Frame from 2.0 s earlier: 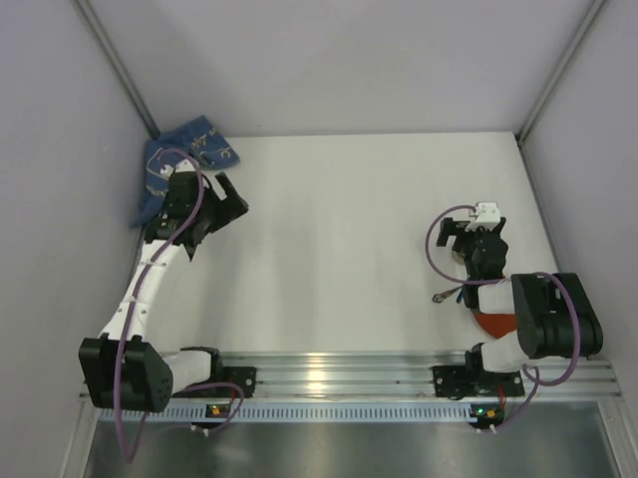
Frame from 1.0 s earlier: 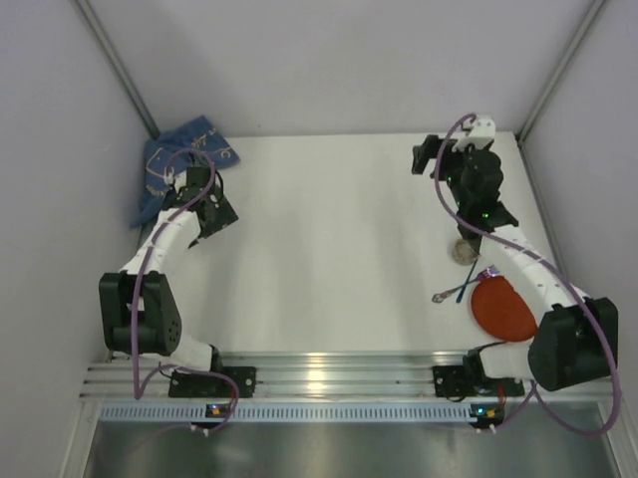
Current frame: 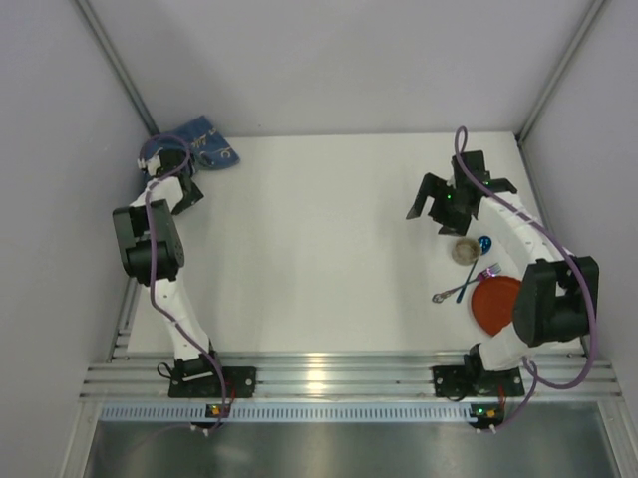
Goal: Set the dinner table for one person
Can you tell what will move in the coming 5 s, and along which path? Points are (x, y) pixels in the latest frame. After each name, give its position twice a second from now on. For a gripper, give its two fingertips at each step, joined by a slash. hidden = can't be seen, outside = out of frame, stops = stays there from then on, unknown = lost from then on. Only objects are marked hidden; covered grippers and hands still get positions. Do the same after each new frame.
blue cloth placemat: (179, 167) (179, 167) (179, 167) (186, 170) (234, 192) (278, 207) (308, 226) (315, 231) (315, 231) (316, 233) (319, 236)
robot's left gripper: (167, 220)/(190, 204) (170, 203)/(187, 191) (179, 204)/(179, 204) (210, 199)/(210, 199) (329, 192)/(329, 192) (376, 227)/(376, 227) (404, 278)/(404, 278) (394, 259)/(428, 264) (294, 268)/(327, 267) (285, 291)/(317, 289) (288, 298)/(320, 295)
robot's right gripper: (408, 217)/(438, 231) (403, 220)/(433, 233) (405, 221)/(436, 234) (408, 220)/(439, 233) (415, 225)/(447, 238) (428, 236)/(462, 248) (445, 248)/(482, 260) (458, 242)/(496, 253) (465, 249)/(499, 267) (463, 245)/(495, 262) (463, 240)/(496, 258)

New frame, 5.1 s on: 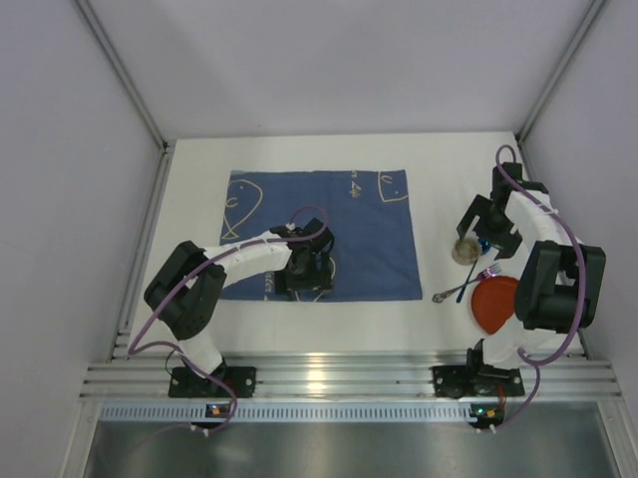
small beige cup: (466, 251) (466, 251) (464, 249) (448, 233) (401, 193) (386, 187) stops
robot's left gripper: (292, 297)/(324, 294) (305, 295)/(338, 294) (281, 298)/(315, 298) (262, 303)/(295, 302) (264, 278)/(299, 276) (251, 286)/(287, 282) (256, 285)/(292, 283) (273, 287)/(308, 287) (261, 298)/(296, 296) stops
robot's right gripper: (464, 241)/(496, 258) (477, 248)/(494, 257) (478, 263)/(480, 264) (466, 241)/(468, 242) (408, 199)/(409, 199) (388, 192)/(397, 195) (425, 194)/(451, 209) (454, 279)/(476, 297) (453, 273)/(469, 287) (463, 260)/(477, 271) (468, 274)/(481, 283)

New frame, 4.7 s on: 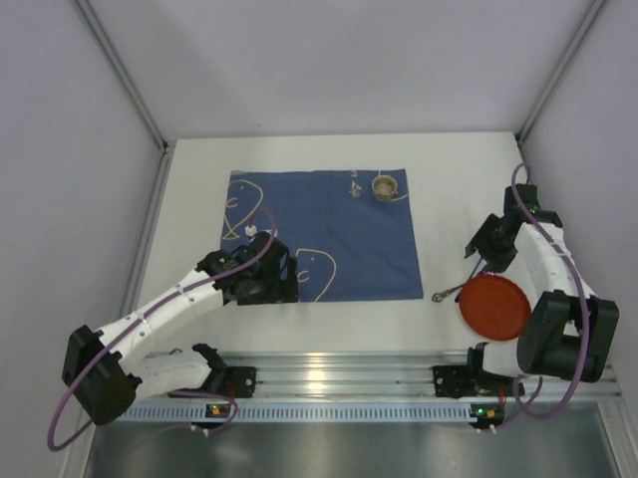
red plate: (494, 307) (494, 307) (498, 305) (499, 272) (393, 238) (319, 234) (313, 239) stops
robot's left gripper: (261, 301)/(296, 298) (261, 301)/(296, 299) (261, 301)/(296, 299) (261, 301)/(296, 299) (245, 264)/(282, 257) (210, 286)/(247, 273) (204, 294)/(242, 280) (208, 292)/(247, 280) (225, 287)/(263, 280) (232, 285)/(269, 279) (234, 286)/(271, 281)
robot's right gripper: (468, 257)/(484, 268) (469, 276)/(480, 283) (472, 282)/(476, 285) (480, 277)/(480, 277) (349, 199)/(350, 199) (292, 236)/(292, 236) (276, 242)/(284, 243) (310, 229)/(331, 231) (439, 253)/(460, 265) (458, 273)/(476, 285) (469, 281)/(470, 282)

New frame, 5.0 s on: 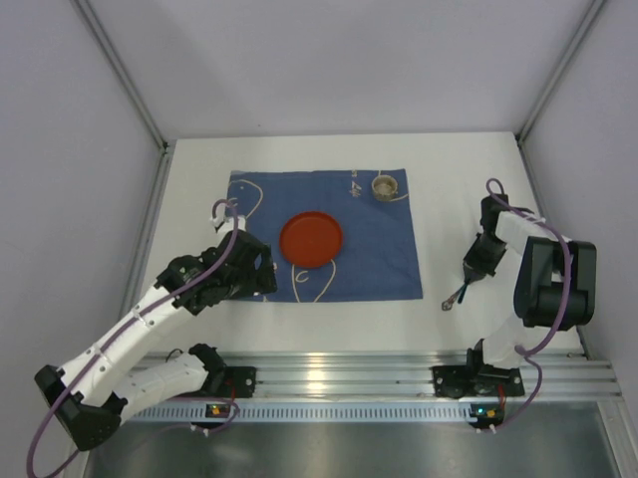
iridescent purple fork: (468, 281) (457, 280) (447, 278) stops
shiny blue spoon: (473, 269) (460, 267) (447, 265) stops
robot's left gripper: (234, 286)/(271, 281) (249, 275)/(286, 274) (261, 269)/(297, 269) (252, 278)/(288, 276) (250, 281)/(286, 279) (250, 281)/(286, 279) (250, 284)/(286, 282) (251, 286)/(287, 282) stops
robot's right gripper: (469, 281)/(470, 282) (472, 275)/(474, 276) (451, 279)/(453, 280) (432, 270)/(445, 276) (444, 274)/(444, 274) (431, 265)/(463, 279) (415, 268)/(445, 282) (413, 277)/(441, 290) (407, 274)/(435, 288) (408, 277)/(436, 290) (417, 279)/(438, 289)

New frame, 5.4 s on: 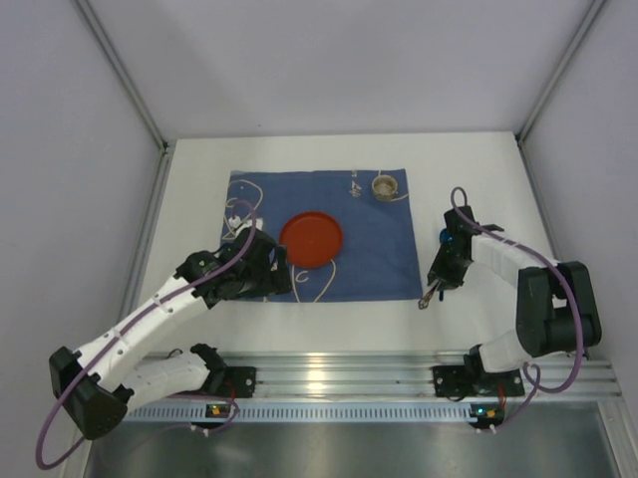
iridescent purple fork: (443, 278) (442, 272) (438, 249) (405, 237) (377, 237) (343, 232) (279, 233) (265, 254) stops
robot's left gripper: (253, 290)/(289, 285) (253, 291)/(289, 287) (305, 254)/(339, 260) (362, 249)/(387, 254) (371, 259)/(375, 260) (355, 254)/(355, 254) (263, 258)/(263, 258) (263, 261)/(263, 261) (254, 267)/(262, 260) (248, 238)/(255, 231) (245, 255)/(253, 249)
robot's right gripper: (431, 284)/(439, 288) (438, 287)/(439, 287) (435, 247)/(436, 247) (393, 243)/(394, 244) (377, 245)/(378, 245) (357, 229)/(391, 245) (386, 225)/(420, 242) (399, 230)/(433, 246) (441, 257)/(476, 273) (445, 268)/(470, 276) (444, 255)/(445, 256)

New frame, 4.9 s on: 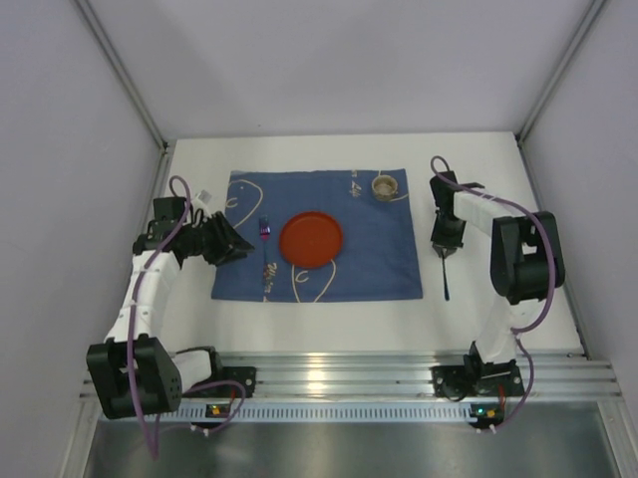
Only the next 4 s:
shiny blue spoon: (444, 263) (437, 256) (380, 228) (361, 242) stops
robot's left gripper: (246, 254)/(253, 248) (246, 261)/(254, 255) (247, 263)/(257, 256) (242, 266)/(256, 257) (244, 267)/(258, 258) (182, 258)/(205, 242) (194, 253)/(221, 234) (177, 229)/(206, 207) (177, 226)/(211, 212)
robot's right gripper: (443, 255)/(446, 256) (451, 253)/(451, 253) (379, 214)/(379, 214) (359, 235)/(359, 235) (349, 235)/(377, 234) (368, 212)/(408, 215) (364, 272)/(396, 266) (410, 277)/(440, 272) (445, 290)/(475, 295)

